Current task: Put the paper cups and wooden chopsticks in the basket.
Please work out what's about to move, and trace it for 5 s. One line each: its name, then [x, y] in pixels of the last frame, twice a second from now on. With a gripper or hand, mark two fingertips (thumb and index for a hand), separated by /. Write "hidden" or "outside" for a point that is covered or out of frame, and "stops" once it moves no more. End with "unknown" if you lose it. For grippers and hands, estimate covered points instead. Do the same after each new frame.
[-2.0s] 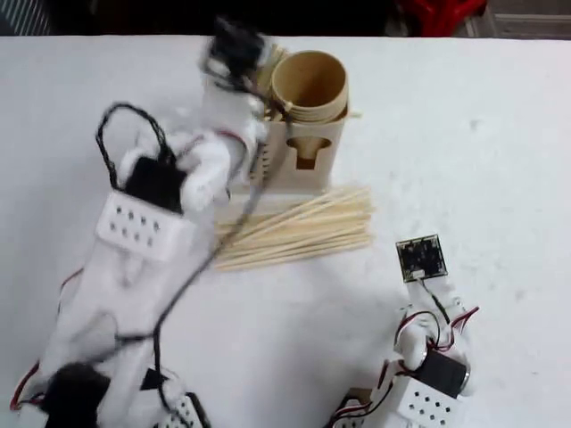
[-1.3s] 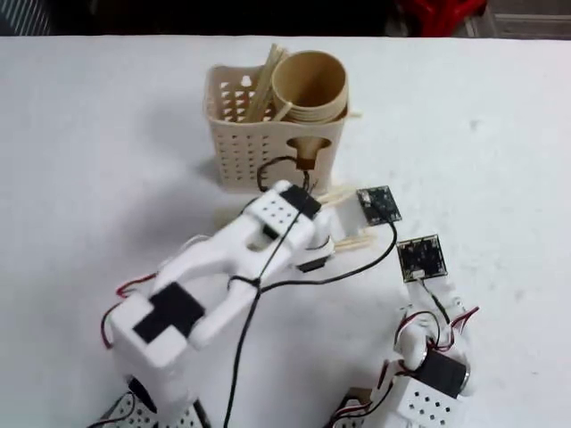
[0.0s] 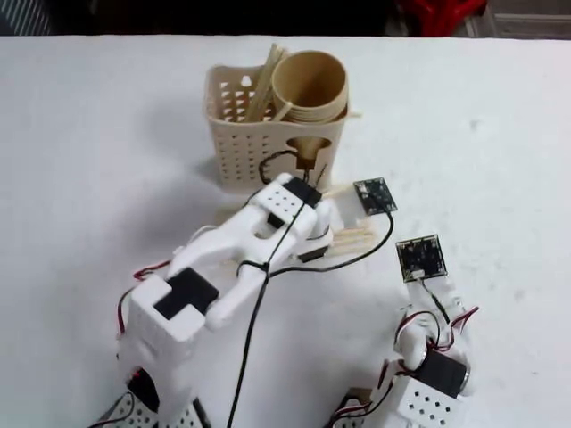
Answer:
wooden chopstick: [294, 246] [294, 244] [294, 244] [294, 244] [298, 234] [274, 180] [260, 111] [250, 59] [249, 77] [247, 91] [243, 96]
left gripper: [295, 235]/[301, 251] [297, 232]/[303, 249] [294, 233]/[300, 251] [296, 239]/[299, 249] [298, 231]/[300, 238] [273, 177]/[278, 183] [260, 97]/[267, 101] [246, 26]/[254, 28] [214, 38]/[235, 41] [141, 80]/[175, 79] [116, 127]/[147, 124]

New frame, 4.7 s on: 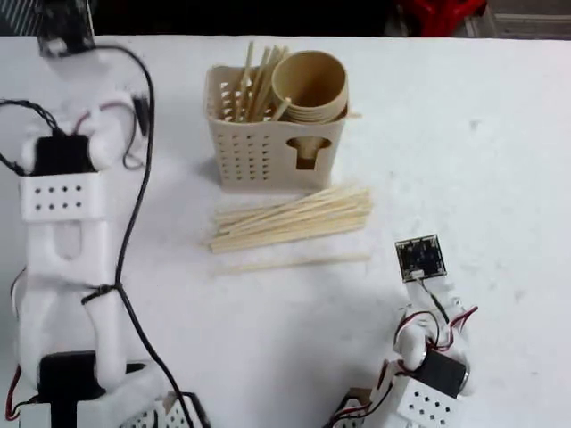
wooden chopstick: [291, 264] [291, 264] [291, 264] [291, 264] [291, 262] [291, 259] [289, 262] [287, 264] [286, 265] [286, 264] [287, 252]
wooden chopstick: [289, 239] [289, 239] [289, 239] [289, 239] [289, 239] [289, 239] [286, 251] [285, 257] stops
left gripper: [100, 98]/[137, 95] [126, 146]/[154, 143] [131, 155]/[157, 152] stops
right gripper: [412, 308]/[441, 301] [396, 308]/[426, 294] [414, 246]/[467, 232] [392, 211]/[427, 195] [356, 226]/[372, 206] [319, 251]/[320, 228] [313, 261]/[313, 243] [316, 270]/[320, 250] [292, 274]/[295, 256] [288, 269]/[289, 260] [289, 257]/[291, 249]

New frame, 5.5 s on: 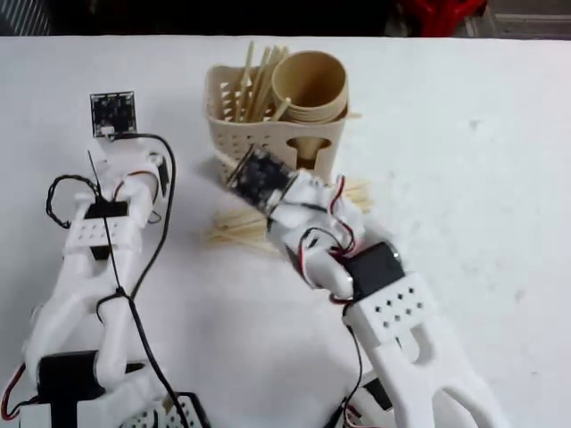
wooden chopstick: [287, 201] [252, 53] [243, 73] [233, 93] [229, 102] [228, 104] [228, 104] [228, 104] [228, 104] [228, 104] hidden
wooden chopstick: [285, 256] [285, 256] [285, 256] [285, 256] [285, 256] [285, 256] [286, 255] [287, 247] [272, 199] [237, 94] [222, 59]
right gripper: [287, 206]/[293, 199] [237, 29]/[247, 26] [229, 36]/[250, 31] [221, 43]/[253, 36] [245, 136]/[271, 123] [279, 257]/[290, 237] [272, 259]/[278, 243] [275, 247]/[278, 240] [263, 199]/[268, 192] [227, 90]/[237, 85] [203, 34]/[214, 29]

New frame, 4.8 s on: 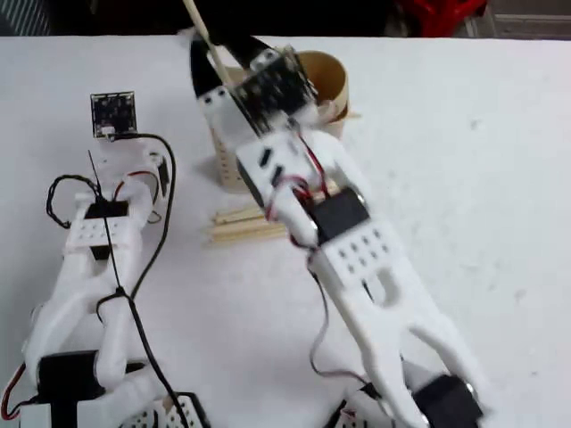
wooden chopstick: [219, 62] [226, 55] [231, 59] [232, 82] [233, 104] stops
right gripper: [199, 34]/[210, 29] [210, 33]/[220, 29] [257, 41]/[273, 38] [357, 60]/[387, 59] [458, 78]/[502, 80] [409, 136]/[437, 136] [362, 118]/[385, 123] [356, 116]/[378, 119] [352, 119]/[374, 118] [349, 117]/[367, 120] [358, 115]/[373, 119]
human hand: outside outside outside outside outside outside [365, 414]/[380, 389] [373, 423]/[394, 391] [391, 424]/[412, 390] [344, 417]/[385, 385] [348, 424]/[375, 401]

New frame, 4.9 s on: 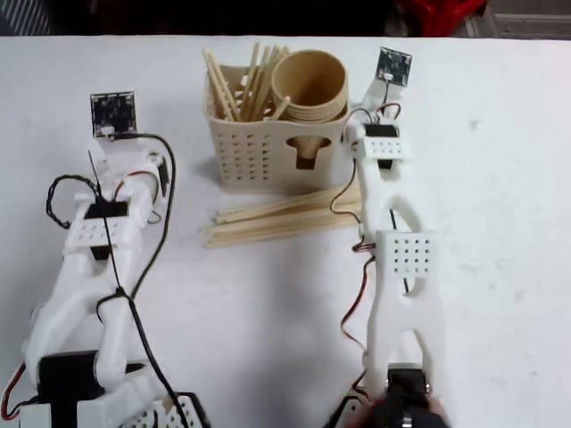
left gripper: [131, 158]/[157, 155] [131, 158]/[157, 155] [131, 158]/[157, 155] [131, 158]/[157, 155] [131, 158]/[157, 155] [131, 158]/[157, 155] [131, 158]/[157, 155] [148, 169]/[172, 171] [187, 213]/[204, 226] [232, 233]/[243, 251] [263, 226]/[271, 245]
right gripper: [351, 113]/[366, 117] [385, 123]/[401, 128] [371, 123]/[385, 124] [357, 124]/[369, 120] [344, 124]/[353, 116] [366, 127]/[376, 119] [389, 129]/[399, 123] [413, 125]/[425, 120] [431, 165]/[445, 161] [421, 252]/[437, 245] [405, 297]/[426, 289]
human hand: [348, 424]/[375, 401] outside outside outside [400, 425]/[416, 410] outside outside outside outside outside outside

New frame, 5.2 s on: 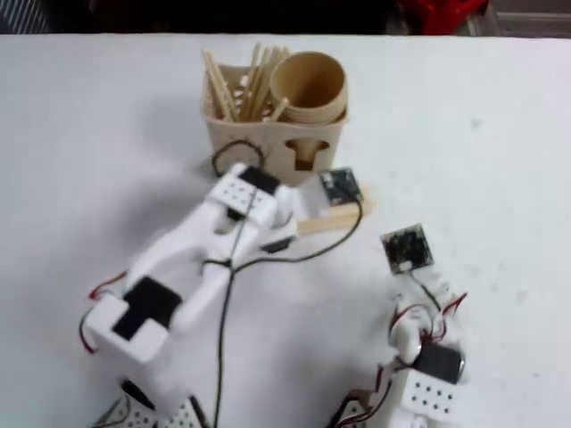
wooden chopstick: [287, 226] [287, 226] [289, 224] [291, 219] [294, 213] hidden hidden hidden [222, 108] stops
left gripper: [271, 223]/[278, 243] [280, 216]/[286, 235] [287, 220]/[289, 229] [289, 215]/[291, 223] [290, 196]/[293, 204] [267, 130]/[278, 135] [243, 64]/[263, 66] [230, 33]/[255, 36] [254, 145]/[271, 160] [289, 217]/[296, 238] [295, 222]/[300, 241]

